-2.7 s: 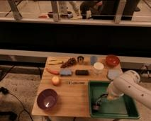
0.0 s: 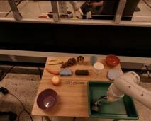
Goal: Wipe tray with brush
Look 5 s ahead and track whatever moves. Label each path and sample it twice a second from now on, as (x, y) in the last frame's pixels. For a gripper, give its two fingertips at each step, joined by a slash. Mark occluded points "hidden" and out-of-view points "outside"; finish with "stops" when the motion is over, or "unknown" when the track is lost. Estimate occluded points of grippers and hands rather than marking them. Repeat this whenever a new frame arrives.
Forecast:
dish brush with black handle: (104, 101) (104, 101) (104, 100) (105, 99) (108, 99) (112, 98) (118, 98) (124, 100) (126, 100) (124, 95) (121, 90)
robot's right gripper: (108, 96)/(108, 95) (108, 96)/(108, 95) (108, 95)/(108, 94) (110, 95)/(110, 93) (112, 94)/(112, 93) (116, 93)/(116, 92) (122, 93)/(122, 92) (130, 96)/(130, 95) (133, 96)/(133, 95) (128, 91)/(128, 90) (126, 85)/(126, 84)

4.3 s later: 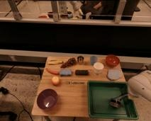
dish brush with black handle: (125, 98) (122, 91) (120, 88) (115, 90) (109, 91) (105, 92) (106, 95) (108, 99) (111, 100) (117, 98) (123, 97)
robot's right gripper: (130, 94)/(130, 93) (126, 87)/(126, 86) (125, 84)/(125, 83) (119, 86)/(119, 85) (112, 87)/(112, 86) (107, 87)/(107, 86) (110, 90)/(110, 89) (112, 94)/(111, 93) (115, 95)/(114, 94) (122, 93)/(122, 92) (129, 92)/(129, 91)

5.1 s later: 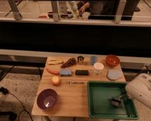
dish brush with black handle: (124, 97) (129, 98) (127, 94) (123, 89) (122, 87) (115, 90) (108, 90) (106, 91) (108, 95) (109, 99) (112, 100)
robot's right gripper: (130, 92)/(130, 91) (136, 94)/(136, 93) (133, 90)/(133, 89) (129, 84)/(129, 83) (129, 82)/(129, 81) (120, 86)/(120, 85) (112, 85)/(111, 85) (110, 86)/(110, 85) (112, 89)/(112, 88) (113, 93)/(113, 92) (115, 94)/(115, 93)

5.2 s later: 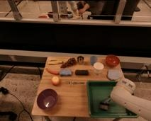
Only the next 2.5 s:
dish brush with black handle: (113, 100) (121, 99) (128, 100) (130, 99) (126, 94) (125, 89)
robot's right gripper: (117, 94)/(117, 92) (125, 92)/(125, 91) (133, 93)/(132, 92) (136, 93)/(136, 91) (130, 88)/(130, 86) (128, 81)/(128, 80)

